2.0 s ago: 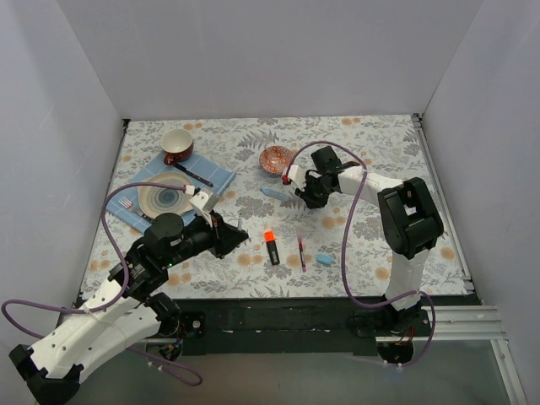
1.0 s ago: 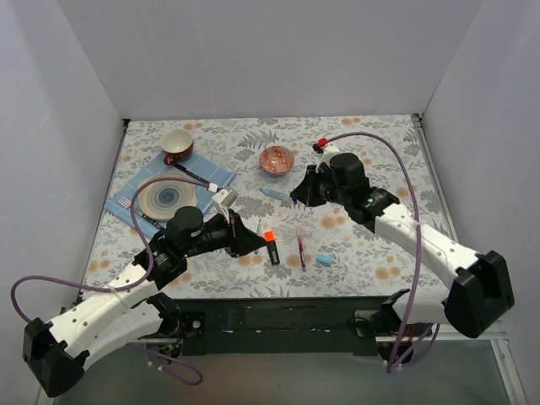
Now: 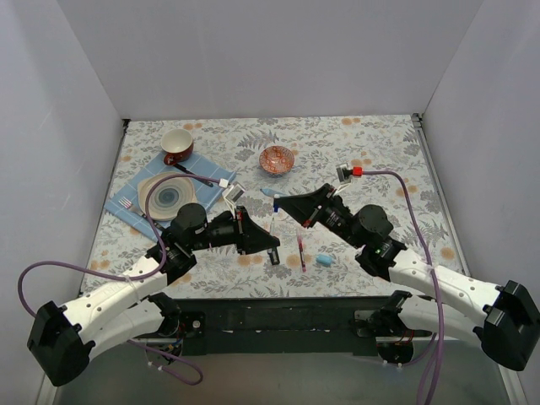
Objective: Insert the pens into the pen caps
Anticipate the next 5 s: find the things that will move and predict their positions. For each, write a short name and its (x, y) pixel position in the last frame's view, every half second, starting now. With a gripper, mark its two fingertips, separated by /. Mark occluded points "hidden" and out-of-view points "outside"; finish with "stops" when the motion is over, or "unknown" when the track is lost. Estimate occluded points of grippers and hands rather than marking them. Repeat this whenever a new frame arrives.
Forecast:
small dark blue pen cap: (276, 205) (273, 213) (273, 213) (272, 212) (273, 210) (276, 217) (278, 215) (275, 211) stops
robot's right gripper: (277, 198)/(277, 198) (273, 205)/(273, 205) (274, 205)/(274, 205) (273, 204)/(273, 204) (273, 203)/(273, 203) (277, 209)/(277, 209) (279, 209)/(279, 209) (276, 204)/(276, 204) stops

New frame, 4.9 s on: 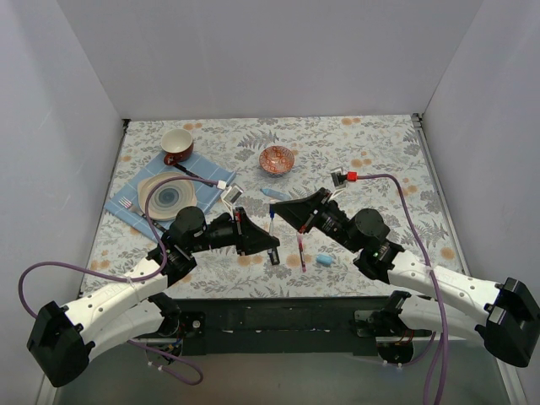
small dark blue pen cap: (272, 211) (274, 215) (276, 215) (275, 213) (274, 208) (274, 208) (274, 208) (275, 210) (277, 214) (279, 218) (279, 220)
robot's right gripper: (273, 204)/(273, 204) (274, 209)/(274, 209) (277, 208)/(277, 208) (275, 207)/(275, 207) (275, 201)/(275, 201) (275, 201)/(275, 201) (275, 202)/(275, 202) (274, 202)/(274, 202) (274, 204)/(274, 204) (280, 212)/(280, 212) (280, 214)/(280, 214)

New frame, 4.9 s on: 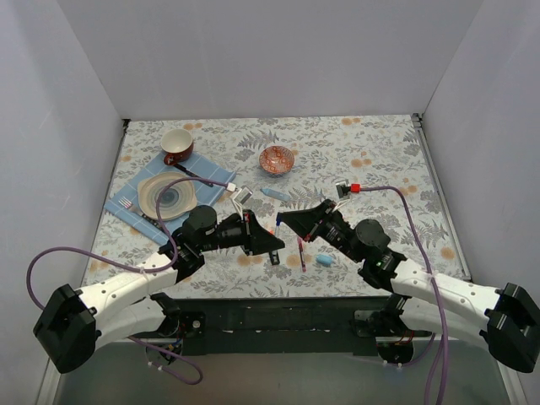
thin white pen: (277, 234) (278, 235) (277, 238) (277, 240) (272, 236) (257, 223) (255, 246) (253, 252) stops
small dark blue pen cap: (278, 219) (281, 221) (278, 225) (280, 228) (274, 224) (257, 211) (256, 233) hidden (251, 238) stops
robot's left gripper: (283, 242)/(284, 243) (284, 242)/(285, 243) (281, 244)/(283, 245) (280, 245)/(282, 246) (281, 246)/(283, 247) (261, 232)/(263, 232) (253, 249)/(257, 248) (245, 251)/(260, 247) (256, 188)/(276, 178) (258, 201)/(276, 193) (260, 198)/(274, 192)
robot's right gripper: (280, 214)/(280, 214) (281, 217)/(281, 217) (278, 221)/(278, 221) (280, 225)/(280, 225) (283, 225)/(284, 224) (301, 221)/(311, 218) (309, 232)/(320, 229) (315, 232)/(327, 230) (318, 235)/(329, 232) (322, 238)/(333, 234) (323, 237)/(334, 233)

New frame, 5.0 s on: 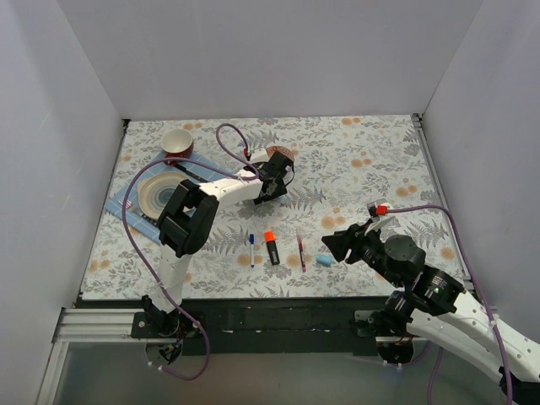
light blue highlighter: (273, 196) (269, 200) (270, 199) (268, 207) (273, 212) (279, 213) (278, 214) (287, 214) (291, 216) (292, 219) (276, 214)
robot's left gripper: (260, 198)/(275, 192) (260, 203)/(273, 201) (264, 201)/(272, 200) (260, 213)/(267, 213) (271, 209)/(277, 209) (276, 213)/(282, 214) (276, 213)/(282, 214) (276, 210)/(286, 216) (291, 229)/(293, 234) (293, 234)/(293, 236) (277, 223)/(279, 225)
robot's right gripper: (323, 237)/(334, 233) (319, 238)/(329, 234) (318, 239)/(327, 235) (313, 235)/(326, 232) (297, 202)/(309, 203) (280, 204)/(288, 205) (278, 201)/(281, 202) (288, 199)/(288, 199) (292, 205)/(292, 205) (293, 207)/(293, 207) (304, 210)/(313, 201)

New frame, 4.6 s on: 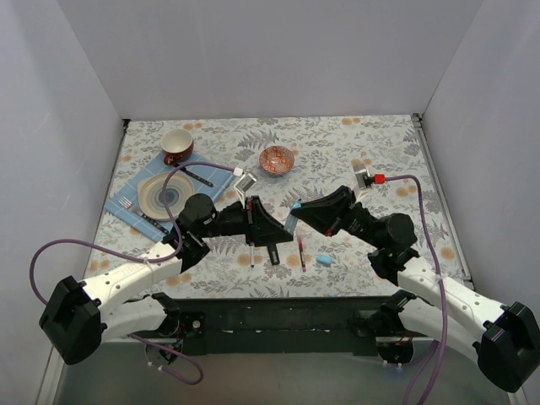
light blue highlighter: (292, 219) (274, 213) (256, 207) (247, 205) (248, 206) (249, 207) (249, 207) (253, 209) (272, 233) (287, 241) (292, 234)
light blue highlighter cap: (324, 260) (324, 260) (324, 260) (324, 260) (324, 260) (324, 261) (323, 261) (327, 245) (321, 216) (307, 205) (302, 206)
robot's left gripper: (293, 234)/(293, 236) (270, 219)/(272, 221) (248, 215)/(252, 217) (246, 217)/(250, 220) (247, 218)/(251, 221) (248, 219)/(252, 222) (248, 219)/(252, 222) (252, 221)/(255, 224) (270, 247)/(273, 248) (287, 257)/(290, 259) (290, 247)/(292, 250)
robot's right gripper: (293, 207)/(293, 206) (309, 209)/(321, 201) (322, 247)/(332, 246) (327, 250)/(338, 261) (323, 254)/(332, 267) (323, 253)/(330, 264) (324, 257)/(328, 262) (328, 245)/(333, 248) (322, 208)/(327, 210) (306, 196)/(310, 197) (302, 199)/(306, 200)

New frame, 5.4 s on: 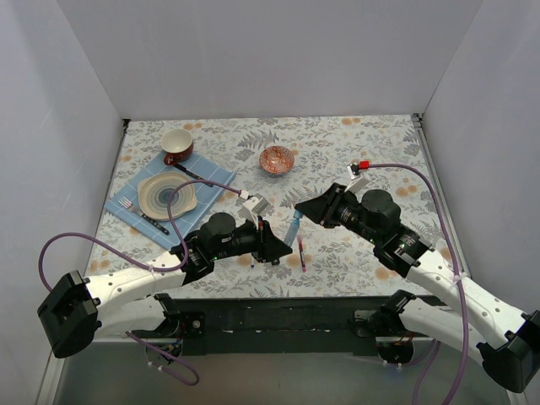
light blue highlighter: (292, 234) (292, 234) (292, 232) (291, 230) (285, 231) (279, 235) (273, 232) (259, 184) (262, 179) (287, 236) (286, 250)
light blue highlighter cap: (299, 211) (300, 208) (297, 211) (295, 215) (289, 221) (283, 226) (276, 220) (258, 170) (259, 166) (286, 223) (284, 239)
robot's left gripper: (289, 247)/(292, 249) (289, 247)/(291, 249) (288, 246)/(291, 248) (287, 241)/(291, 243) (280, 241)/(284, 244) (274, 246)/(278, 248) (269, 248)/(273, 250) (262, 185)/(267, 186) (266, 191)/(270, 193) (290, 255)/(294, 254) (287, 269)/(292, 267)
robot's right gripper: (298, 205)/(302, 205) (299, 201)/(303, 202) (298, 203)/(302, 203) (294, 209)/(298, 209) (287, 215)/(292, 215) (281, 221)/(286, 222) (275, 225)/(280, 226) (263, 281)/(263, 281) (278, 269)/(280, 268) (303, 254)/(314, 252) (316, 253)/(326, 252)

